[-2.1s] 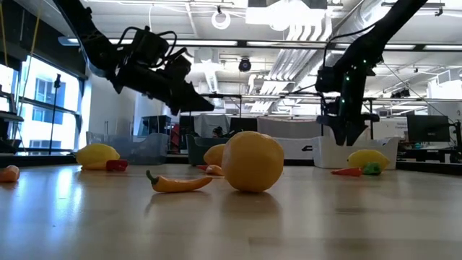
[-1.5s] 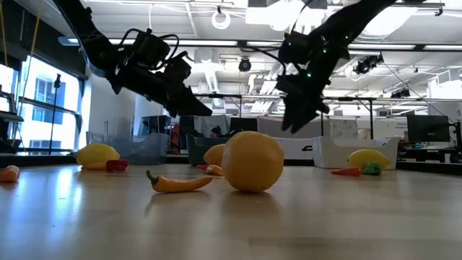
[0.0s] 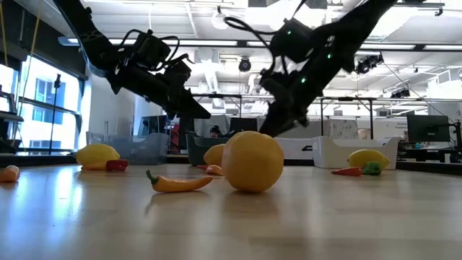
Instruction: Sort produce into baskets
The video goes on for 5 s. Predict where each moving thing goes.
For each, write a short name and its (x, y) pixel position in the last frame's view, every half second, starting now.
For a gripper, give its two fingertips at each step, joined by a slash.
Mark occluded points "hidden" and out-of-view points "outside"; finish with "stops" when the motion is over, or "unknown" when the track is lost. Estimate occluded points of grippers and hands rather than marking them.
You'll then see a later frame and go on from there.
dark red pepper: (117, 165) (117, 165) (117, 165) (117, 165) (117, 165) (117, 165) (117, 165) (117, 165) (117, 165) (149, 148) (190, 126)
robot's left gripper: (210, 116)/(210, 116) (210, 117)/(210, 117) (209, 117)/(209, 117) (209, 117)/(209, 117) (201, 111)/(201, 111) (192, 117)/(192, 117) (173, 110)/(173, 110) (127, 129)/(125, 128) (135, 153)/(132, 154) (130, 166)/(130, 166) (185, 134)/(185, 134)
robot's right gripper: (261, 140)/(261, 141) (332, 125)/(333, 125) (355, 148)/(356, 148) (355, 156)/(358, 156) (334, 136)/(340, 135) (318, 146)/(318, 146) (313, 140)/(313, 140) (300, 121)/(304, 121) (299, 120)/(302, 120) (299, 120)/(302, 120) (303, 110)/(306, 110)

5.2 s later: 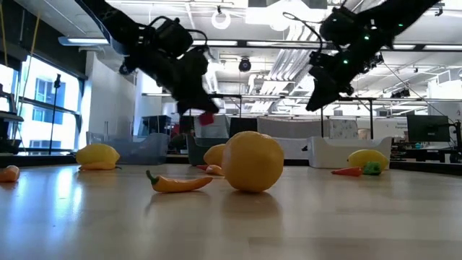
dark red pepper: (206, 118) (264, 96) (306, 90) (323, 104) (321, 123) hidden hidden hidden hidden hidden hidden
robot's left gripper: (219, 110)/(219, 110) (273, 83)/(273, 83) (312, 78)/(312, 78) (329, 90)/(329, 90) (323, 112)/(323, 112) (322, 123)/(322, 123) (325, 122)/(329, 121) (326, 121)/(326, 121) (302, 106)/(302, 106) (258, 110)/(258, 110) (229, 115)/(229, 115)
robot's right gripper: (307, 110)/(311, 111) (323, 101)/(327, 103) (333, 81)/(337, 84) (335, 82)/(338, 85) (335, 82)/(338, 85) (335, 82)/(338, 85) (336, 84)/(339, 86) (339, 90)/(345, 94) (341, 91)/(346, 96) (357, 111)/(366, 117) (371, 143)/(387, 148)

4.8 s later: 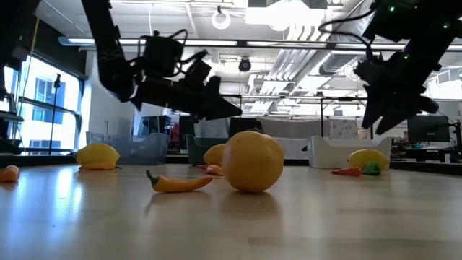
green pepper: (371, 169) (371, 169) (373, 169) (336, 138) (324, 119) (340, 140) hidden hidden hidden hidden hidden
robot's left gripper: (241, 113)/(241, 113) (226, 117)/(226, 117) (225, 117)/(225, 117) (226, 116)/(226, 116) (227, 115)/(227, 115) (226, 119)/(226, 119) (225, 123)/(225, 123) (214, 117)/(214, 117) (187, 105)/(187, 105) (181, 108)/(181, 108) (180, 111)/(180, 111)
robot's right gripper: (366, 129)/(378, 135) (374, 158)/(391, 161) (371, 174)/(385, 175) (338, 143)/(339, 143) (329, 123)/(330, 123) (342, 145)/(343, 145) (343, 151)/(350, 151) (336, 128)/(342, 128) (351, 129)/(351, 131) (364, 153)/(359, 150) (372, 169)/(368, 166)

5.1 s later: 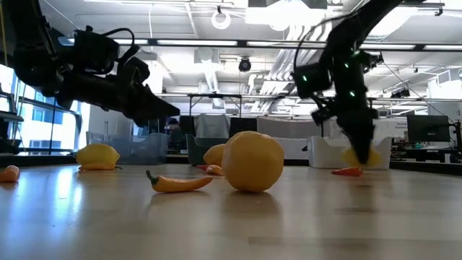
yellow lemon: (362, 157) (265, 121) hidden hidden hidden hidden hidden hidden hidden hidden hidden
robot's left gripper: (179, 113)/(179, 113) (176, 117)/(176, 117) (176, 117)/(176, 117) (176, 117)/(176, 117) (175, 119)/(175, 119) (174, 122)/(174, 122) (174, 124)/(174, 124) (174, 124)/(174, 124) (183, 123)/(183, 123) (164, 121)/(164, 121) (71, 76)/(71, 72)
robot's right gripper: (362, 162)/(360, 161) (262, 122)/(263, 122) (244, 137)/(244, 136) (243, 151)/(242, 149) (243, 151)/(242, 147) (236, 118)/(237, 123) (235, 131)/(235, 139) (265, 113)/(265, 114) (270, 130)/(270, 130) (275, 139)/(275, 139) (274, 138)/(274, 138)

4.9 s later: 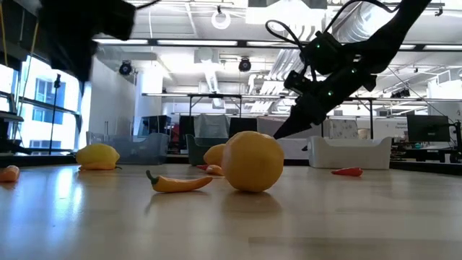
yellow lemon: hidden hidden hidden hidden (141, 116) (206, 125) (217, 141) (215, 145) hidden hidden hidden
robot's left gripper: (85, 80)/(85, 79) outside outside outside (152, 120)/(156, 115) (207, 122)/(208, 123) (213, 141)/(213, 142) (208, 143)/(210, 146) (219, 132)/(221, 132) (224, 116)/(224, 116) (197, 97)/(197, 97)
robot's right gripper: (274, 138)/(274, 138) (274, 138)/(274, 138) (274, 139)/(274, 139) (274, 139)/(274, 139) (274, 138)/(274, 138) (273, 137)/(273, 137) (273, 137)/(273, 137) (273, 137)/(273, 137) (273, 137)/(273, 137) (273, 137)/(273, 137) (268, 130)/(270, 134)

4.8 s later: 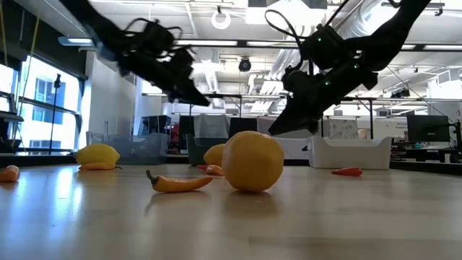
round orange: (253, 162) (253, 162) (253, 162) (259, 162) (250, 136) (236, 116) (238, 144) (240, 149) hidden hidden hidden
robot's left gripper: (209, 104)/(209, 104) (186, 95)/(186, 95) (187, 92)/(187, 92) (187, 93)/(187, 93) (176, 91)/(176, 91) (169, 94)/(169, 93) (168, 94)/(168, 94) (169, 97)/(169, 97) (166, 108)/(167, 108) (166, 110)/(166, 110) (165, 112)/(165, 112)
robot's right gripper: (269, 133)/(270, 134) (272, 118)/(280, 135) (237, 110)/(269, 133) (235, 150)/(277, 162) (255, 124)/(265, 126) (236, 115)/(237, 113) (241, 146)/(239, 144) (244, 150)/(242, 148) (239, 121)/(239, 123) (230, 131)/(230, 135) (228, 151)/(229, 151)

